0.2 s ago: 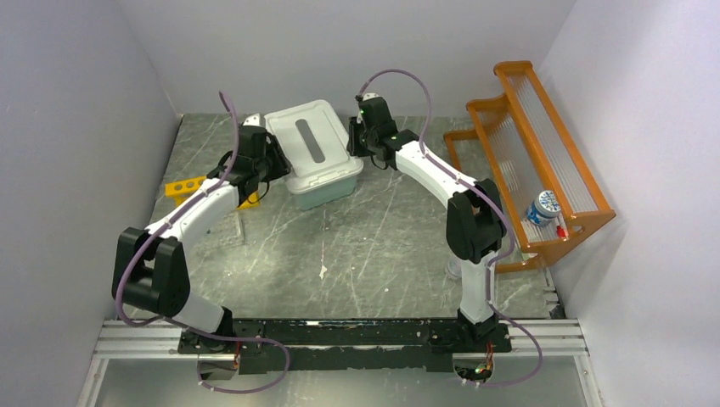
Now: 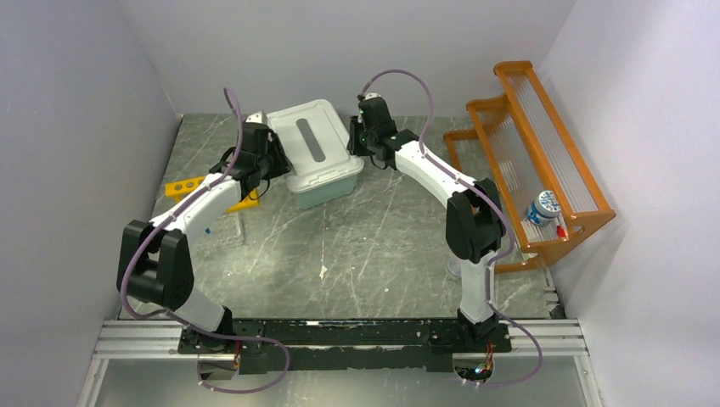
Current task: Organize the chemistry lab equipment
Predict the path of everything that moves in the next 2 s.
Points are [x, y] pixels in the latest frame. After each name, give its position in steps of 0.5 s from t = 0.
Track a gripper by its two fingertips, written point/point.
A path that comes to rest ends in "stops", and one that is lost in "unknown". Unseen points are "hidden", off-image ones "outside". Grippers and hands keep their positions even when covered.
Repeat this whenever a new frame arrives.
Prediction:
robot's left gripper: [279, 167]/[291, 163] [276, 161]/[292, 155] [241, 143]/[271, 137] [180, 203]/[215, 197] [159, 219]/[198, 213]
robot's right gripper: [350, 148]/[356, 148] [345, 144]/[358, 144] [361, 146]/[393, 147] [402, 177]/[437, 179] [416, 172]/[454, 173]

